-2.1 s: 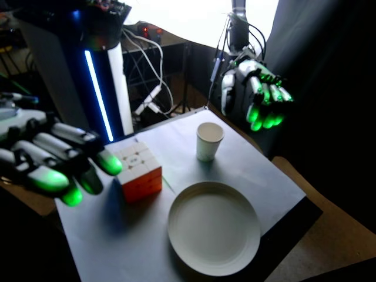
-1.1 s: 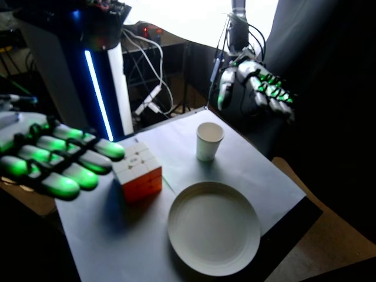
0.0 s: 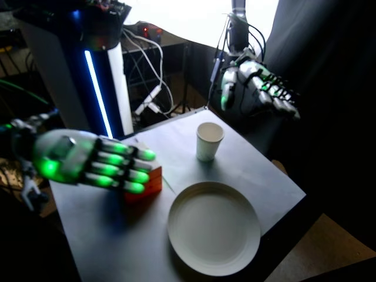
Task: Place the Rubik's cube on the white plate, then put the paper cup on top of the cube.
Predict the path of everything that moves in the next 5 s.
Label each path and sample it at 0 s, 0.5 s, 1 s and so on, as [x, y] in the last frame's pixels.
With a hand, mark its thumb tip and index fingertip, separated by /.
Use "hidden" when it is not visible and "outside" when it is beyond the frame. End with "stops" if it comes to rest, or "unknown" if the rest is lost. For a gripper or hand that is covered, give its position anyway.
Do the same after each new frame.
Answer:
Rubik's cube: [137, 172] [137, 172] [139, 174] [151, 176] [174, 182] [203, 206] [210, 215] [215, 219] [217, 221] stops
left robot hand: [116, 153]/[153, 156] [126, 160]/[166, 167] [125, 160]/[169, 166] [134, 158]/[180, 159] [155, 158]/[205, 156] [186, 185]/[241, 196] [196, 196]/[251, 214] [205, 186]/[257, 210] [182, 164]/[229, 191] [153, 156]/[197, 177] [134, 159]/[176, 174]
right robot hand: [224, 109]/[269, 106] [226, 110]/[269, 108] [226, 111]/[269, 110] [227, 112]/[270, 110] [228, 112]/[271, 110] [229, 114]/[270, 115] [230, 114]/[269, 118] [230, 113]/[269, 118] [230, 113]/[272, 114] [222, 115]/[264, 119] [210, 119]/[245, 131]

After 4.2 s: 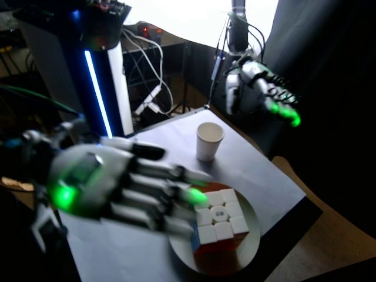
white paper cup: [209, 142] [209, 142] [209, 142] [209, 142] [212, 140] [215, 138] [225, 141] [239, 155] [239, 174] [232, 188] [227, 191]
left robot hand: [164, 154]/[210, 179] [145, 157]/[188, 176] [127, 160]/[167, 172] [108, 163]/[146, 169] [109, 163]/[147, 169] [110, 164]/[148, 169] [111, 165]/[149, 171] [112, 166]/[150, 173] [113, 166]/[152, 172] stops
right robot hand: [230, 113]/[275, 112] [217, 117]/[256, 124] [205, 120]/[237, 136] [192, 123]/[218, 148] [200, 120]/[222, 146] [208, 117]/[226, 145] [219, 118]/[236, 147] [230, 129]/[252, 163] [230, 147]/[253, 188] [224, 160]/[244, 204] [216, 164]/[243, 213]

